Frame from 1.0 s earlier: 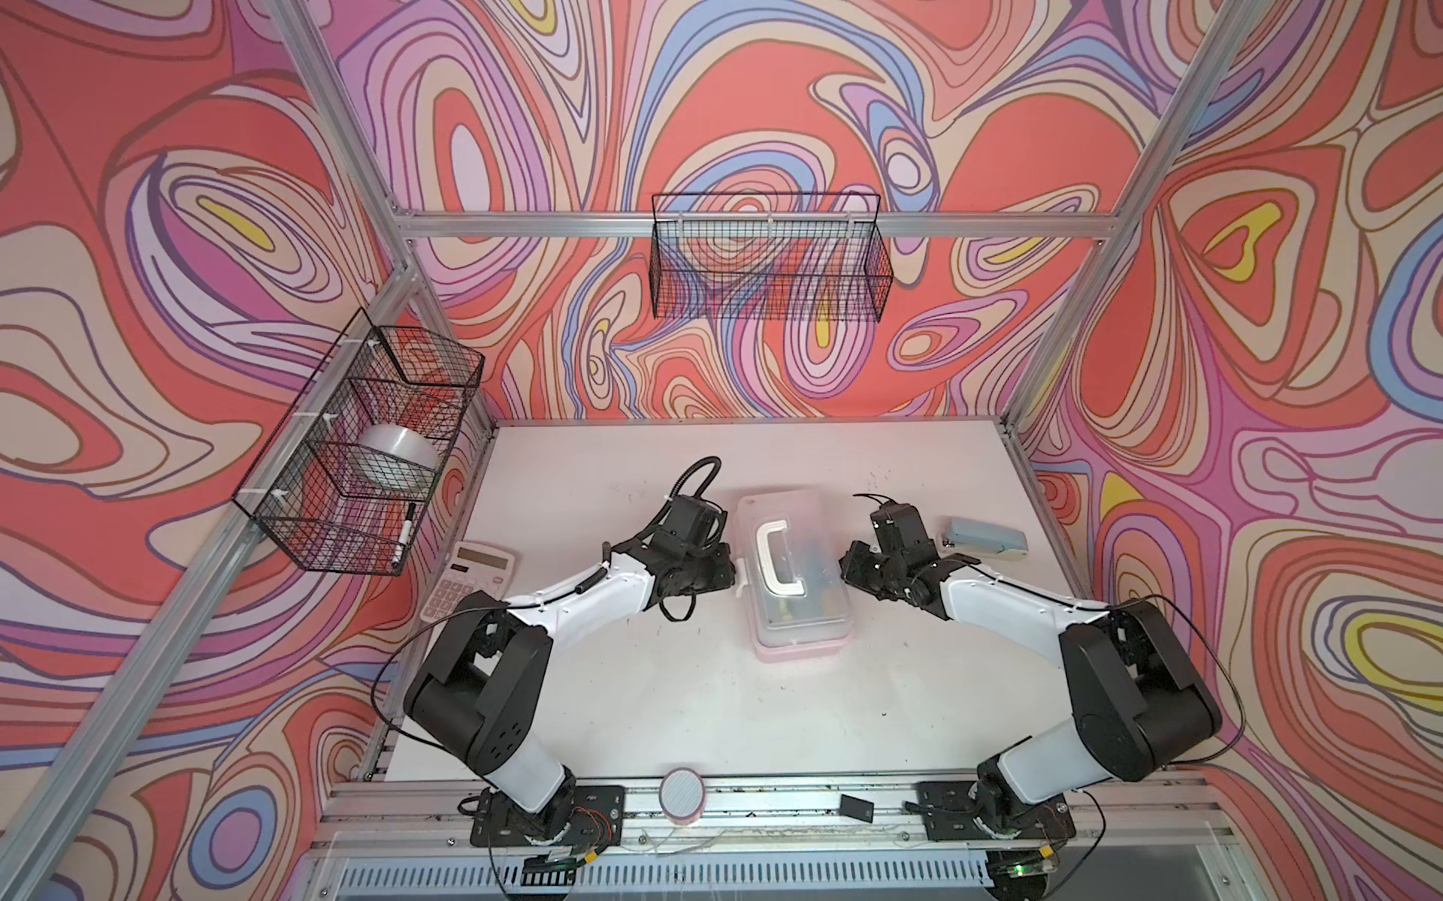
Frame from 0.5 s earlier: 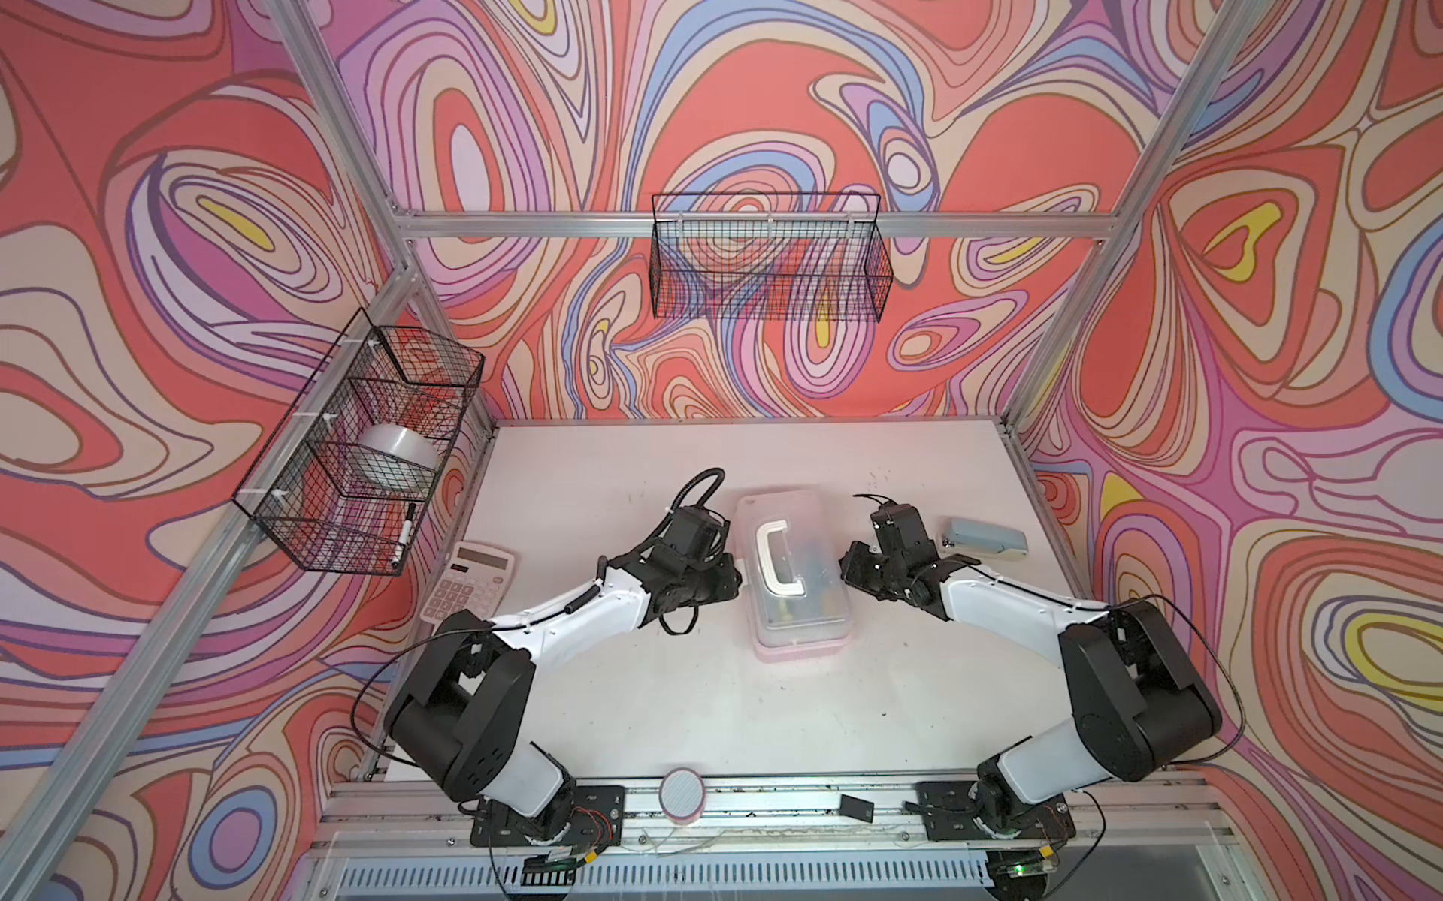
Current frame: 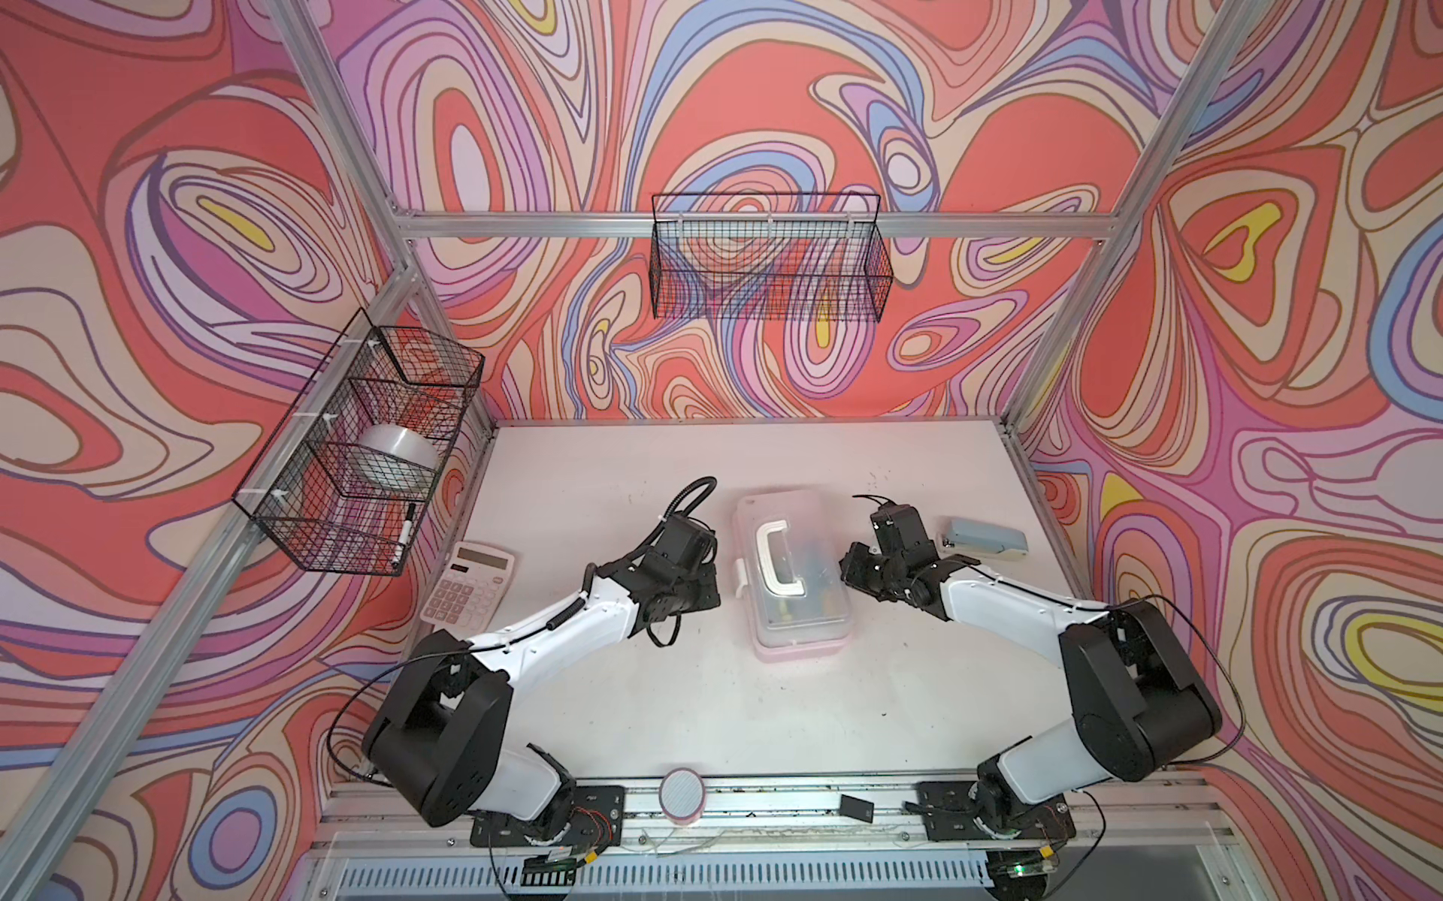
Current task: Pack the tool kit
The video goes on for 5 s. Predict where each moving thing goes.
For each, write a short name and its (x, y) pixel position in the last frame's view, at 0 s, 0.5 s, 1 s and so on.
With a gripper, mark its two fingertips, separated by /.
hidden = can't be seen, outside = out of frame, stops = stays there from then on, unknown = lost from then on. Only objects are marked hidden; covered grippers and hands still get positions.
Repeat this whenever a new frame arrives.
robot's left gripper: (698, 588)/(713, 586) (702, 582)/(717, 581) (708, 577)/(721, 575) (729, 567)/(739, 565) (737, 572)/(746, 570) (712, 587)/(740, 581) (692, 589)/(718, 583) (703, 587)/(728, 582) (672, 570)/(706, 563) (583, 554)/(641, 544) (517, 571)/(574, 556)
robot's right gripper: (837, 566)/(846, 570) (837, 567)/(846, 571) (837, 567)/(846, 571) (838, 567)/(846, 571) (837, 567)/(846, 571) (837, 569)/(845, 572) (837, 570)/(844, 573) (823, 577)/(830, 580) (845, 562)/(861, 567) (889, 520)/(946, 532) (886, 530)/(943, 534)

